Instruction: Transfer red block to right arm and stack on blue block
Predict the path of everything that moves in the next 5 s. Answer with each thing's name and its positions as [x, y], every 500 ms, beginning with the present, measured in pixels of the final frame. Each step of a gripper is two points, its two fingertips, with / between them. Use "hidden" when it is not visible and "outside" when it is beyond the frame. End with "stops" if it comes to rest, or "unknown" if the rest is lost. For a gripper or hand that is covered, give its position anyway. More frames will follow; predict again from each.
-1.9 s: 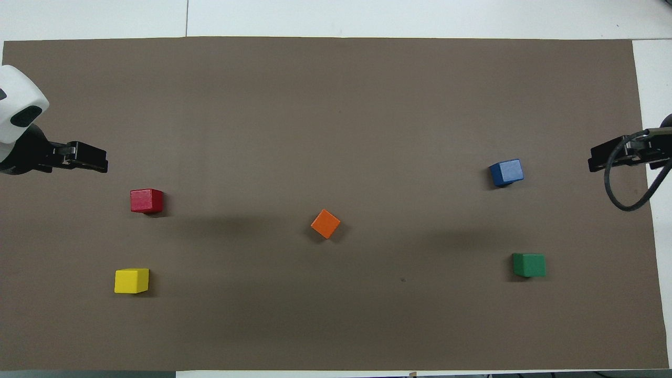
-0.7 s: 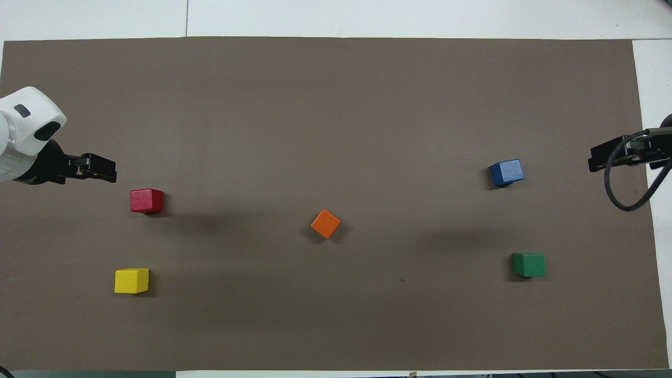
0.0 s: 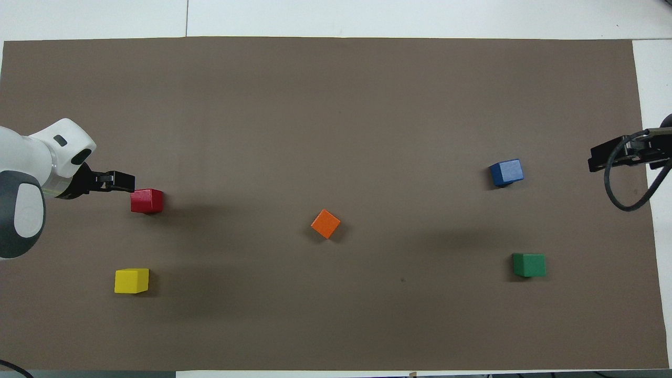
red block: [147, 201] [147, 201] [147, 201] [147, 201] [147, 201] [147, 200] [141, 192] [153, 174] [223, 170] [275, 167] [322, 165]
robot's left gripper: [130, 186]/[87, 188] [140, 193]/[100, 196] [151, 197]/[112, 201] [162, 198]/[124, 203] [164, 199]/[127, 203] [161, 202]/[139, 205] [155, 190]/[133, 199] [168, 163]/[153, 184] [239, 157]/[232, 185] [285, 148]/[287, 177] [336, 151]/[341, 181]
robot's right gripper: [651, 163]/[594, 165] [648, 162]/[591, 165] [647, 163]/[590, 166] [635, 164]/[580, 167] [595, 165]/[548, 166] [539, 167]/[502, 165] [494, 177]/[480, 173] [461, 188]/[476, 178] [428, 183]/[464, 174] [404, 181]/[441, 172] [380, 182]/[413, 173]

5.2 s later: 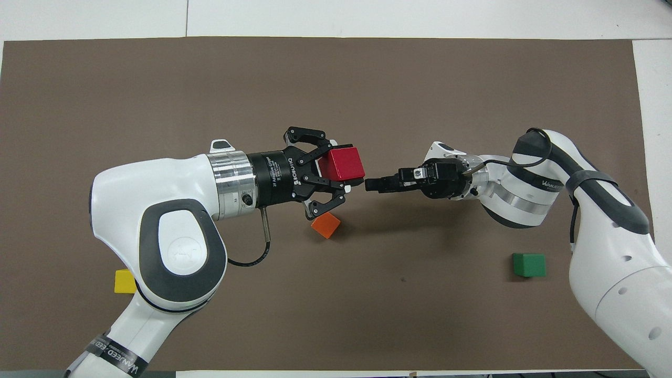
red block: [341, 165] [350, 171] [350, 178] [350, 187] [349, 188] [347, 187] [345, 182] [344, 179] [357, 169] [373, 157] [430, 163]
robot's left gripper: [350, 147]/[360, 176] [358, 154]/[368, 182] [359, 166]/[367, 194] [358, 170]/[366, 199] [357, 171]/[365, 199] [355, 170]/[364, 198] [351, 163]/[363, 203] [340, 157]/[355, 205] [274, 145]/[284, 192] [207, 168]/[202, 213] [136, 207]/[106, 232]
robot's right gripper: [367, 183]/[398, 174] [345, 181]/[370, 173] [344, 181]/[369, 174] [343, 180]/[365, 174] [337, 181]/[353, 176] [338, 178]/[351, 174] [337, 171]/[348, 167] [338, 166]/[348, 163] [340, 160]/[348, 156] [375, 147]/[369, 139] [441, 148]/[422, 142]

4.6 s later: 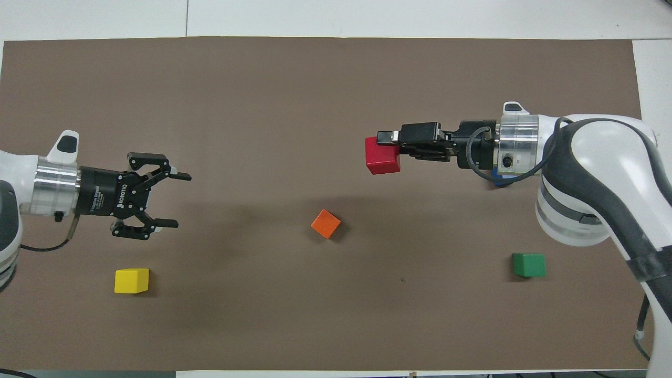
red block: [382, 154] [450, 166] [503, 165] [525, 166] [523, 162] [527, 167] [526, 170] [522, 170] [521, 169] stops
robot's left gripper: [186, 179]/[174, 221] [114, 214]/[79, 229] [98, 207]/[58, 196] [93, 163]/[45, 169] [77, 171]/[25, 179] [86, 171]/[32, 181] [79, 167]/[25, 181] stops
robot's right gripper: [390, 146]/[381, 138] [463, 157]/[442, 153] [520, 153]/[496, 155] [539, 152]/[516, 157] [534, 148]/[514, 153] [537, 154]/[516, 158] [537, 158]/[517, 162] [531, 158]/[512, 162] [531, 157]/[511, 161] [530, 155]/[510, 159] [524, 154]/[504, 158]

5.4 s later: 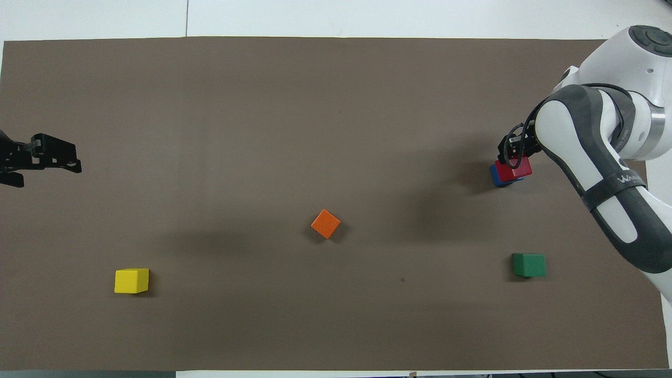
robot's right gripper: [522, 155]/[502, 159] [526, 155]/[506, 158] [526, 155]/[506, 158] [526, 155]/[506, 158] [533, 154]/[501, 160] [535, 153]/[501, 158] [572, 145]/[532, 152] [641, 154]/[592, 160] [661, 171]/[607, 174] [667, 156]/[611, 159] [669, 153]/[612, 157]

